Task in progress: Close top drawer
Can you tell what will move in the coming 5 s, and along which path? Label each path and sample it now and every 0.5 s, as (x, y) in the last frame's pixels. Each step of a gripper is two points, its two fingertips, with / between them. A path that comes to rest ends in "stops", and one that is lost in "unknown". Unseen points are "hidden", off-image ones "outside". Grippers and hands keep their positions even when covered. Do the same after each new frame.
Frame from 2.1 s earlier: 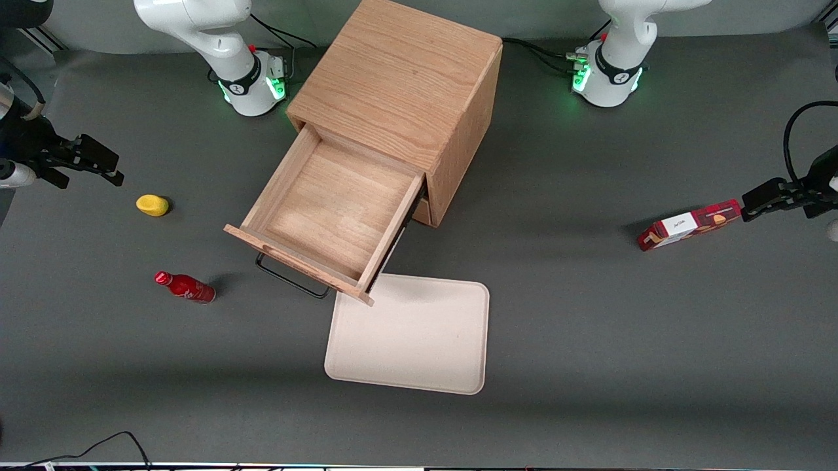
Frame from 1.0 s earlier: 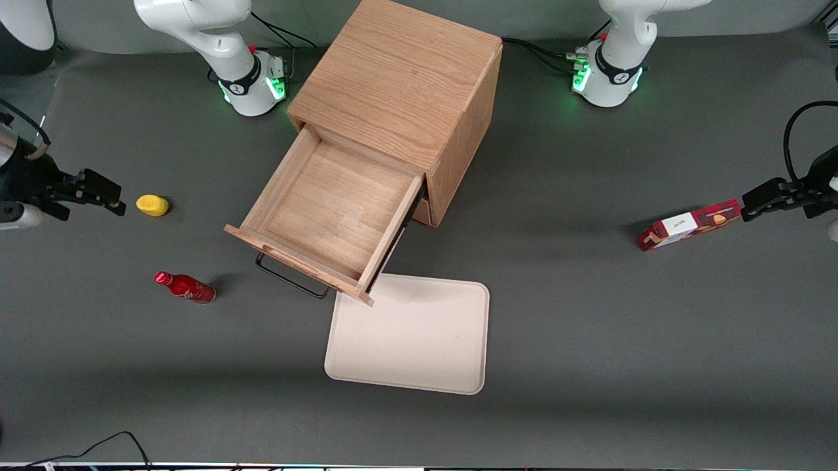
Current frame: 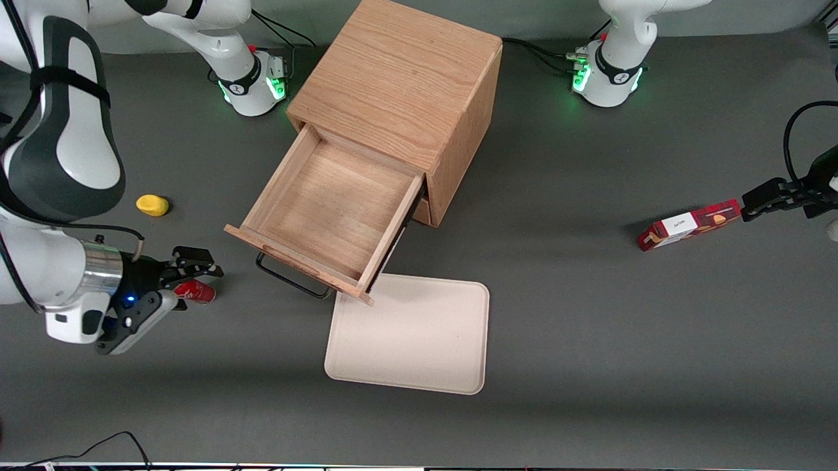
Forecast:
wooden top drawer: (333, 213) (333, 213) (333, 213) (333, 213) (333, 213) (333, 213) (333, 213) (335, 209) (339, 202) (346, 189) (353, 177)
gripper: (189, 304)/(222, 273) (228, 308)/(252, 275) (246, 306)/(267, 272) (260, 304)/(279, 271) (267, 304)/(287, 271) (269, 307)/(290, 274) (275, 308)/(296, 274) (278, 305)/(300, 272) (284, 295)/(305, 261) (290, 280)/(310, 246) (298, 268)/(318, 235)

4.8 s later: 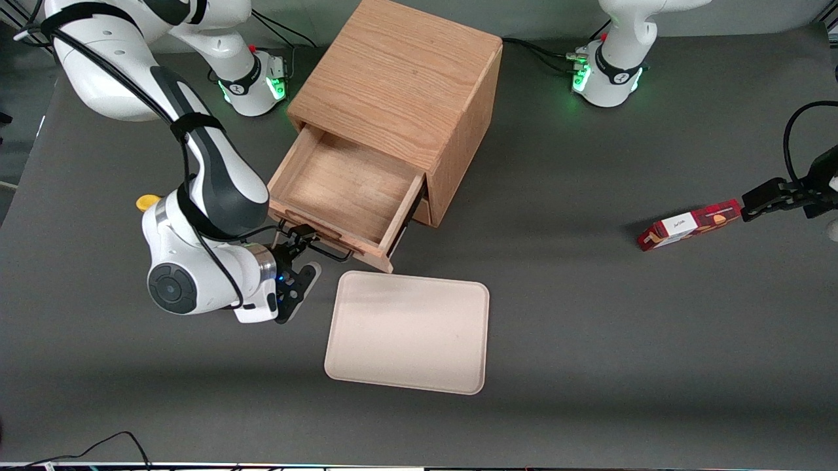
wooden top drawer: (351, 181) (356, 170) (363, 158) (370, 146) (375, 136) (380, 126) (384, 118) stops
gripper: (296, 272)/(316, 239) (303, 259)/(323, 226) (312, 247)/(333, 215) (318, 234)/(339, 202) (323, 223)/(345, 190) (327, 214)/(349, 182) (331, 205)/(353, 174) (334, 199)/(356, 168) (334, 199)/(356, 168) (332, 196)/(355, 165) (323, 188)/(348, 155)

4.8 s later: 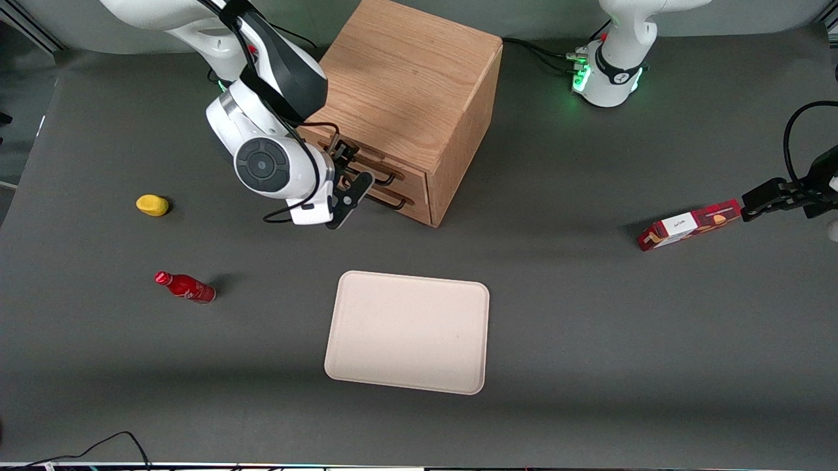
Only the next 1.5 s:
gripper: (328, 191)/(352, 159) (297, 194)/(326, 160) (215, 196)/(260, 175) (101, 204)/(151, 202)

